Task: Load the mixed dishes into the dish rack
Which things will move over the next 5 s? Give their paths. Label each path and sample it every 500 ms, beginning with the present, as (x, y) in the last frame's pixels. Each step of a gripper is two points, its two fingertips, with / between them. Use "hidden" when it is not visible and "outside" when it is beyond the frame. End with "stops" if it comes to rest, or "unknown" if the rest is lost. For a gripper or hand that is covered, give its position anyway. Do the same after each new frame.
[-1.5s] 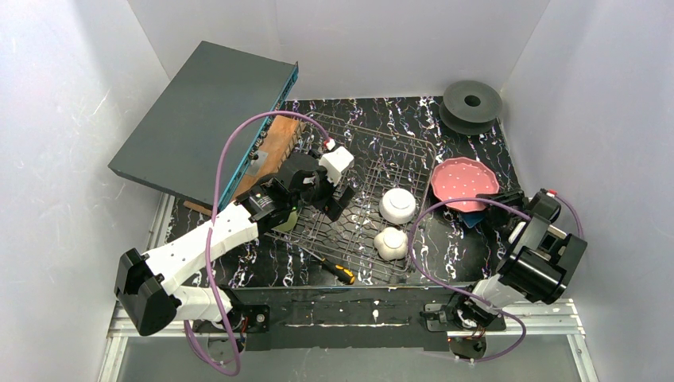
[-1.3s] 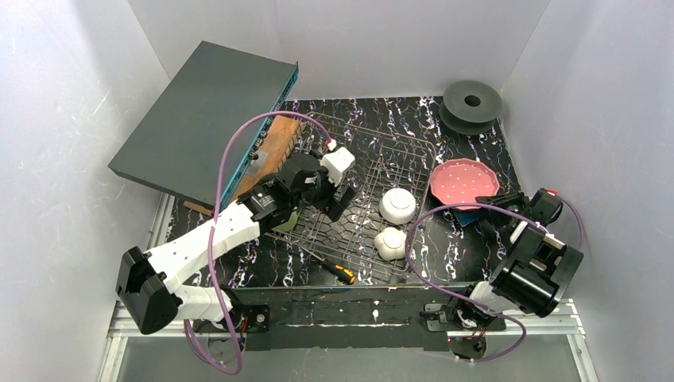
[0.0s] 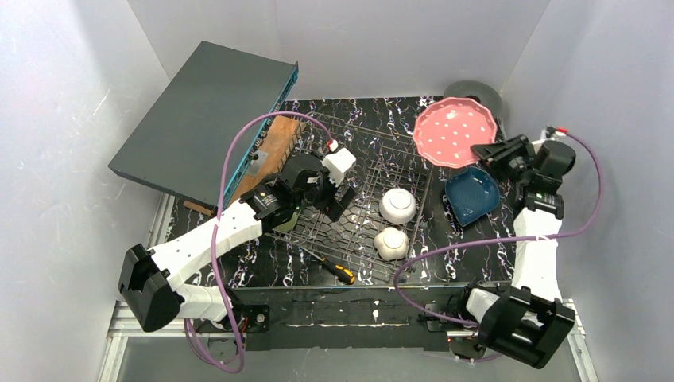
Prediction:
pink polka-dot plate: (455, 132) (419, 123) (397, 121) (388, 123) (376, 128) (369, 142) (364, 149) (363, 147) stops
robot's left gripper: (325, 179)/(348, 203) (320, 174)/(345, 198) (315, 169)/(341, 192) stops
robot's right gripper: (475, 146)/(477, 151) (439, 128)/(442, 131) (418, 115)/(422, 115) (406, 111)/(411, 109) (386, 117)/(390, 114) (373, 126)/(377, 121) (367, 135)/(369, 130) (364, 136)/(378, 116) (366, 129)/(387, 107) (392, 135)/(422, 122) (483, 160)/(510, 178)

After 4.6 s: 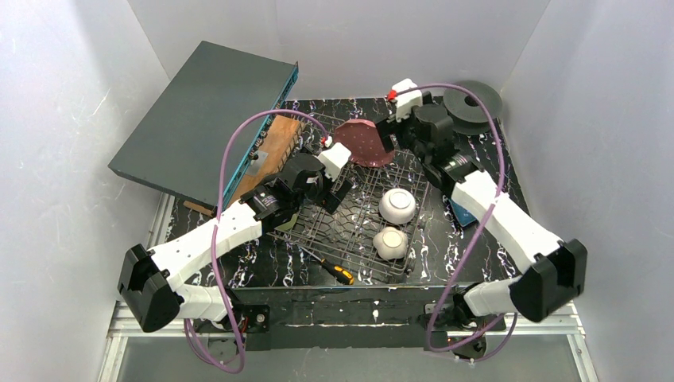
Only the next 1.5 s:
robot's right gripper: (384, 129)/(413, 113) (470, 153)/(500, 165) (497, 196)/(513, 220) (487, 194)/(499, 216)

